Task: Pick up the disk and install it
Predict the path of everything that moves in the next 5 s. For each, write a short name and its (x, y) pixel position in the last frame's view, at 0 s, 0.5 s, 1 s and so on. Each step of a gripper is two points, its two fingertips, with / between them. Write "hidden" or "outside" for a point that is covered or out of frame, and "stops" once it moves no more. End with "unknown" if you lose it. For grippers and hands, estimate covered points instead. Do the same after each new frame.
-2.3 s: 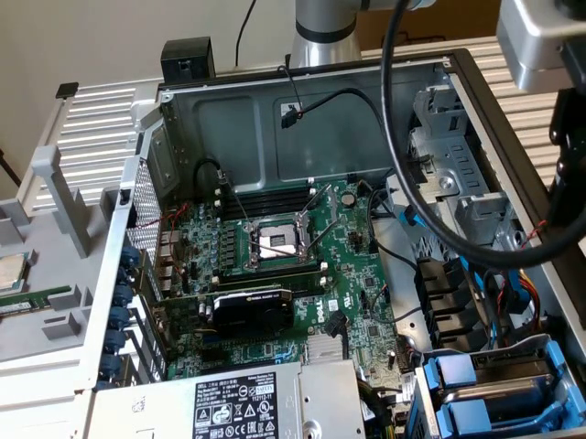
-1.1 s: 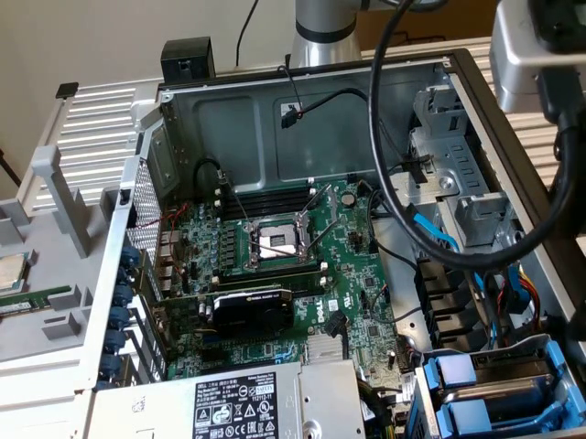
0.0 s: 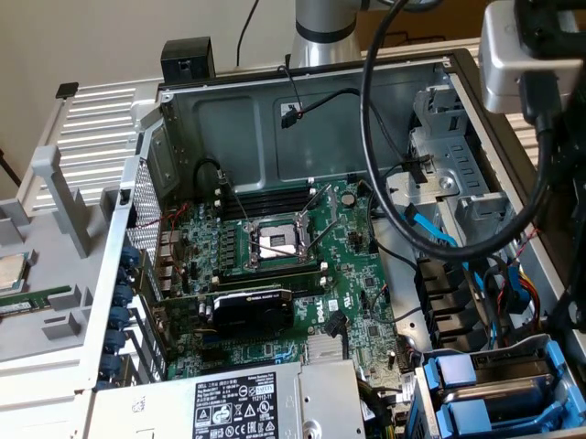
black two-finger gripper: (559, 334)/(536, 266) (553, 329)/(532, 262) (548, 324)/(528, 260) (543, 324)/(524, 260) (539, 322)/(520, 259) (535, 320)/(517, 258) (531, 319)/(513, 256) (528, 318)/(511, 256) (525, 318)/(509, 256) (522, 319)/(507, 256) (518, 320)/(503, 258)

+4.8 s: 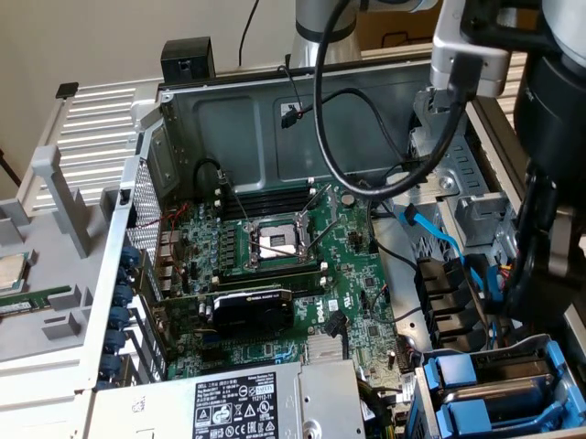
black two-finger gripper: (520, 319)/(504, 257) (516, 320)/(501, 258) (510, 322)/(496, 260) (504, 323)/(490, 261) (502, 322)/(488, 260) (500, 321)/(487, 260) stops

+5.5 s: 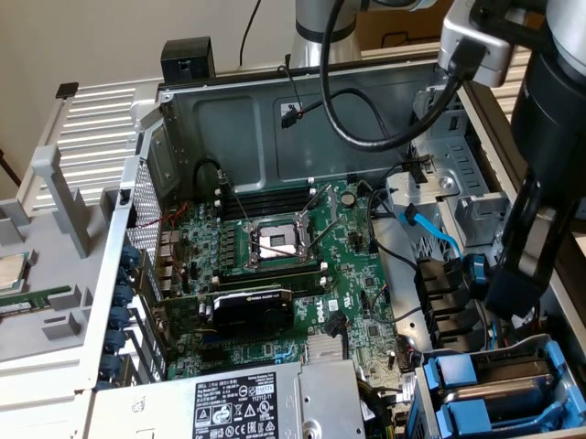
black two-finger gripper: (502, 316)/(491, 257) (502, 316)/(491, 258) (501, 316)/(491, 261) (499, 316)/(489, 266) (499, 315)/(490, 272) (500, 313)/(492, 278) (500, 310)/(493, 284) (500, 307)/(495, 288) (501, 305)/(496, 293) stops

